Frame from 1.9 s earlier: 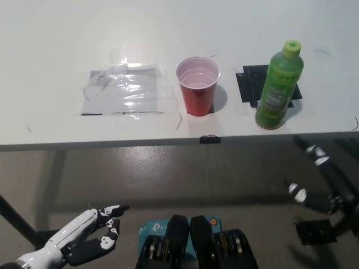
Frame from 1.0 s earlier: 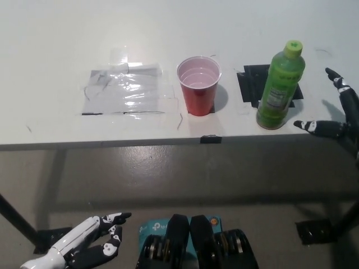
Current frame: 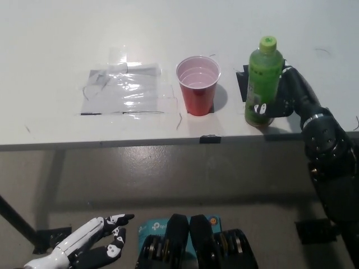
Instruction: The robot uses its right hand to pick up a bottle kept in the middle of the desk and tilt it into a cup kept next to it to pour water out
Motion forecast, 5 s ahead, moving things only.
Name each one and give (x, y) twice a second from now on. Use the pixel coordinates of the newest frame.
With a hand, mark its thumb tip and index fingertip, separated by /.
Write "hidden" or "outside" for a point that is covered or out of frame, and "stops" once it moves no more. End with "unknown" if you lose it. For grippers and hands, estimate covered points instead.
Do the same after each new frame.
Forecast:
green tea bottle: (264, 83) (266, 78) (256, 74) (266, 73) (270, 69) (272, 60) (281, 50) (291, 52) (271, 69) (253, 67) (254, 47)
left robot hand: (123, 229)/(135, 216) (124, 231)/(136, 218) (125, 233)/(137, 221) (127, 235)/(138, 223) (128, 237)/(140, 225) (130, 239)/(142, 227) (131, 240)/(142, 227) (128, 240)/(140, 227) (129, 237)/(140, 224) (129, 235)/(140, 223) (125, 233)/(136, 220)
right robot hand: (250, 108)/(278, 63) (251, 116)/(278, 72) (239, 110)/(266, 71) (244, 103)/(274, 67) (250, 93)/(278, 61) (255, 81)/(280, 55) (269, 71)/(289, 48) (290, 77)/(297, 43) (281, 94)/(280, 57) (269, 90)/(261, 54) (276, 63)/(263, 31)

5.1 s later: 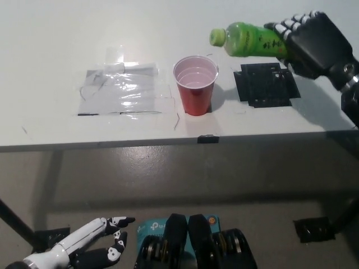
green tea bottle: (255, 42) (236, 45) (243, 30) (237, 24) (236, 40) (253, 54) (268, 64) (262, 70) (260, 68) (266, 64) (261, 66)
left robot hand: (125, 232)/(135, 220) (126, 231)/(137, 219) (127, 228)/(138, 216) (127, 229)/(138, 216) (127, 233)/(138, 221) (128, 237)/(139, 225) (127, 239)/(139, 227) (125, 240)/(137, 227) (124, 238)/(136, 226) stops
right robot hand: (278, 57)/(264, 26) (264, 51)/(243, 24) (273, 27)/(251, 6) (269, 24)/(247, 1) (258, 57)/(245, 24) (255, 78)/(261, 46) (256, 84)/(277, 62) (250, 90)/(273, 67) (251, 97)/(276, 57) (260, 101)/(288, 49) (257, 103)/(278, 52)

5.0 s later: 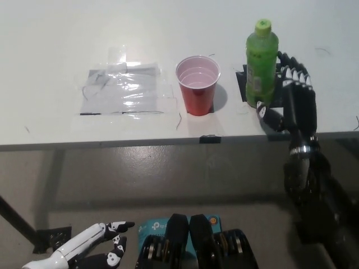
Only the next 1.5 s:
green tea bottle: (261, 66) (268, 73) stops
right robot hand: (257, 103)/(278, 52) (252, 159)/(281, 105) (265, 191)/(288, 136) (263, 205)/(280, 150)

